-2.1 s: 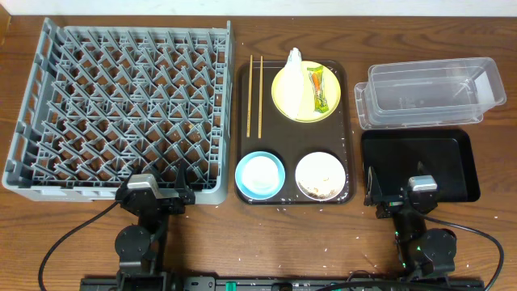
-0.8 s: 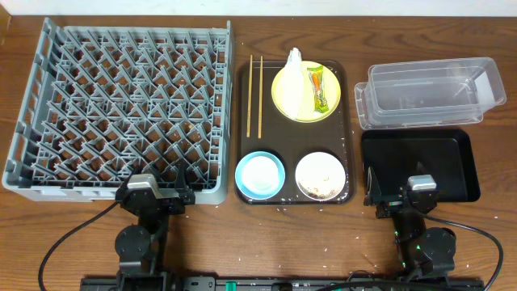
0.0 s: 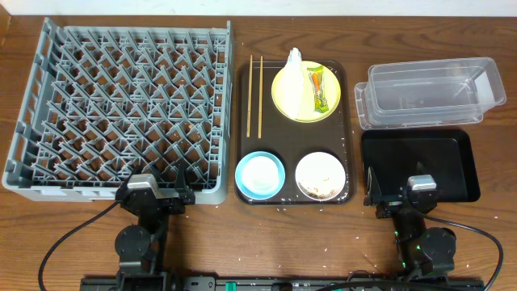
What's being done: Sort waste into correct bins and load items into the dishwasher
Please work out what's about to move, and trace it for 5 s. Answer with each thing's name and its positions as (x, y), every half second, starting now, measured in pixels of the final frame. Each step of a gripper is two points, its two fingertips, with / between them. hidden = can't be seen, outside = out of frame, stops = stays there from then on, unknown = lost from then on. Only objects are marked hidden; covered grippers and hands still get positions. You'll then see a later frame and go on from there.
white paper napkin: (293, 82) (293, 82) (293, 82) (293, 82) (293, 82) (293, 85) (332, 92) (392, 99) (416, 99) stops
green and orange snack wrapper: (318, 89) (318, 89) (318, 89) (318, 89) hidden (318, 89) (318, 89) (318, 90) (318, 90) (336, 90) (405, 91)
robot's left gripper: (141, 167)/(182, 164) (141, 167)/(182, 164) (155, 160)/(196, 165) (138, 122)/(185, 124) (156, 127)/(197, 125) (177, 129)/(215, 134) (173, 134)/(213, 147) stops
robot's right gripper: (371, 168)/(416, 164) (371, 168)/(416, 164) (368, 164)/(412, 156) (357, 95)/(402, 85) (299, 81)/(326, 76) (296, 93)/(297, 93) (376, 59)/(376, 59) (401, 71)/(416, 84) (304, 83)/(326, 79) (324, 94)/(324, 94) (398, 82)/(411, 98)

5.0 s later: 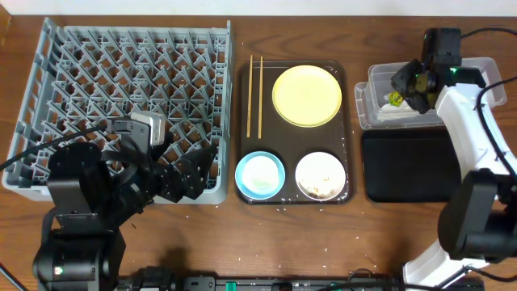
green and orange snack wrapper: (406, 91) (396, 94) (396, 94) (396, 94) (396, 94) (396, 94) hidden hidden (396, 94) stops
white cup: (260, 173) (260, 173) (260, 173) (284, 116) (253, 128) (244, 133) (209, 147) (168, 164) (136, 158) (134, 157) (133, 153)
robot's left gripper: (173, 135)/(213, 148) (170, 141)/(210, 150) (149, 155)/(191, 148) (180, 142)/(214, 137) (236, 138)/(247, 146) (243, 138)/(252, 148) (243, 134)/(251, 143) (141, 169)/(160, 150) (98, 178)/(118, 155) (107, 169)/(118, 157) (128, 143)/(129, 142)
robot's right gripper: (399, 83)/(410, 96) (317, 108)/(335, 108) (271, 169)/(275, 167) (295, 107)/(295, 107) (256, 118)/(256, 118) (244, 127)/(244, 127) (250, 126)/(250, 122) (291, 113)/(313, 101) (281, 126)/(308, 110) (269, 134)/(293, 115) (267, 135)/(290, 117)

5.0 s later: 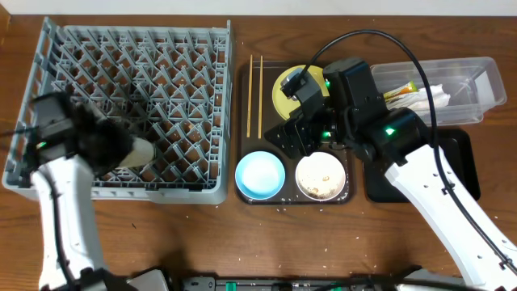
white cup: (133, 153) (162, 139) (166, 134) (165, 130) (164, 127) (164, 126) (165, 124) (164, 124) (163, 124) (198, 123) (233, 121)
robot's left gripper: (128, 143)/(129, 142) (160, 136)/(169, 131) (148, 137)/(150, 136) (166, 131)/(170, 128) (156, 111)/(162, 109) (160, 140)/(164, 138) (140, 140)/(161, 132) (138, 152)/(159, 144) (137, 150)/(159, 141) (135, 150)/(159, 139) (185, 116)/(208, 114)
robot's right gripper: (267, 135)/(290, 117) (267, 136)/(289, 118) (266, 132)/(285, 117) (250, 134)/(268, 118) (250, 133)/(267, 118) (247, 132)/(266, 116) (186, 136)/(203, 116) (173, 130)/(188, 98) (174, 143)/(179, 119) (193, 120)/(193, 120) (264, 125)/(264, 125)

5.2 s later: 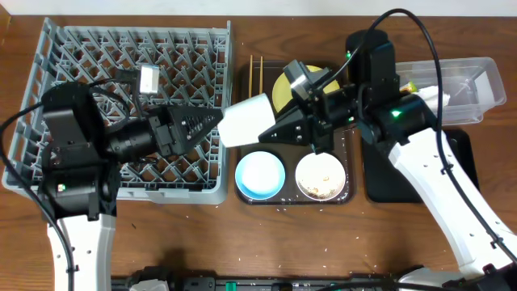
white cup: (246, 120) (241, 122) (238, 117) (193, 136) (137, 161) (122, 171) (132, 171) hidden hidden hidden hidden
white bowl: (320, 175) (320, 175) (320, 175) (320, 175) (320, 175) (320, 175) (320, 175) (320, 175) (326, 171) (341, 156) (377, 149)
rice and food scraps: (321, 179) (321, 179) (321, 179) (321, 179) (321, 179) (321, 179) (321, 179) (321, 179) (326, 174) hidden (410, 175)
robot's left gripper: (207, 111)/(219, 114) (227, 120)/(234, 126) (225, 115)/(231, 119) (198, 112)/(208, 107) (102, 177)/(120, 156) (106, 171)/(124, 152) (113, 170)/(133, 147) (166, 149)/(194, 144) (173, 151)/(202, 148) stops
robot's right gripper: (260, 137)/(260, 137) (255, 138)/(255, 138) (249, 137)/(249, 137) (274, 115)/(275, 93) (293, 107)/(307, 96) (294, 110)/(310, 99) (295, 112)/(310, 103) (311, 147)/(327, 144) (301, 174)/(302, 174) (305, 162)/(305, 162) (376, 141)/(376, 141)

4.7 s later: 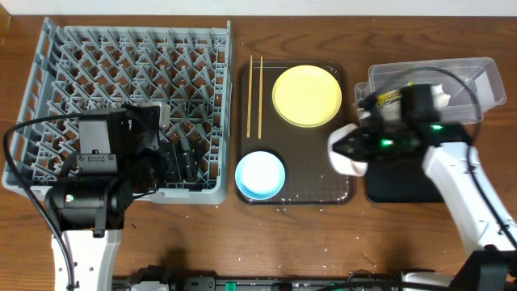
white bowl: (347, 150) (397, 149) (412, 148) (413, 154) (404, 147) (405, 150) (401, 147) (375, 150) (356, 152) (337, 155) (322, 157)
robot's left gripper: (173, 151)/(202, 149) (173, 151)/(202, 149) (173, 151)/(202, 149) (173, 151)/(202, 149) (173, 151)/(202, 149) (173, 151)/(202, 149) (173, 151)/(202, 148) (173, 149)/(202, 147) (173, 147)/(202, 145) (176, 138)/(204, 133) (219, 107)/(250, 108)
robot's right gripper: (332, 148)/(332, 148) (396, 143)/(396, 143) (412, 143)/(412, 143) (411, 145)/(411, 145) (403, 142)/(403, 142) (404, 142)/(404, 142) (400, 141)/(400, 141) (367, 144)/(367, 144) (312, 166)/(312, 166) (301, 174)/(321, 166) (371, 99)/(403, 106)

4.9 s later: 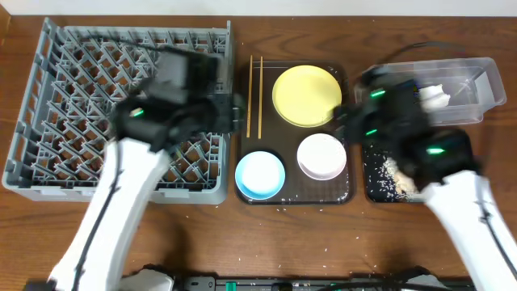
wooden chopstick: (260, 97) (260, 97) (260, 97) (260, 97) (263, 98) (234, 94) (205, 89) (210, 98) (212, 111) hidden hidden
robot's left gripper: (212, 109)/(243, 110) (243, 97)/(266, 98) (253, 101)/(267, 103) (255, 101)/(265, 102) (261, 102)/(263, 102) (250, 89)/(252, 89) (200, 91)/(202, 90) (207, 99)/(211, 99) (235, 86)/(249, 87) (241, 92)/(256, 94) (249, 103)/(252, 104)
robot's right gripper: (336, 111)/(367, 112) (448, 106)/(483, 137) stops

